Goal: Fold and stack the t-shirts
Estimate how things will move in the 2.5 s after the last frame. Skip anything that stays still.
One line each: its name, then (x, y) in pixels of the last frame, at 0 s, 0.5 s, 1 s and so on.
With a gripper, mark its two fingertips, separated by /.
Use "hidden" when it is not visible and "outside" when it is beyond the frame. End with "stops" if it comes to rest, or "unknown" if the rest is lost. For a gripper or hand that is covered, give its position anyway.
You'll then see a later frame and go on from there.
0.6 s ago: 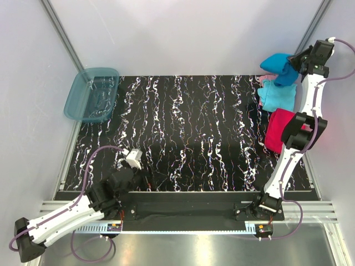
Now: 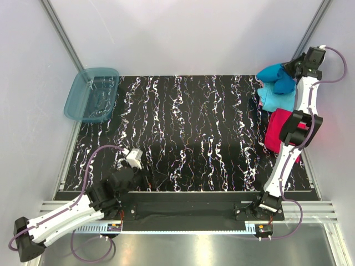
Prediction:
dark blue t-shirt: (277, 78) (271, 84) stops
robot's left gripper: (153, 174)/(167, 177) (154, 174)/(168, 176) (152, 171)/(165, 174) (153, 174)/(167, 176) (155, 170)/(171, 172) (156, 160)/(174, 163)
robot's right gripper: (284, 65)/(284, 65) (273, 85)/(273, 86) (272, 81)/(276, 93) (254, 59)/(261, 70) (194, 134)/(204, 137) (213, 138)/(225, 141)

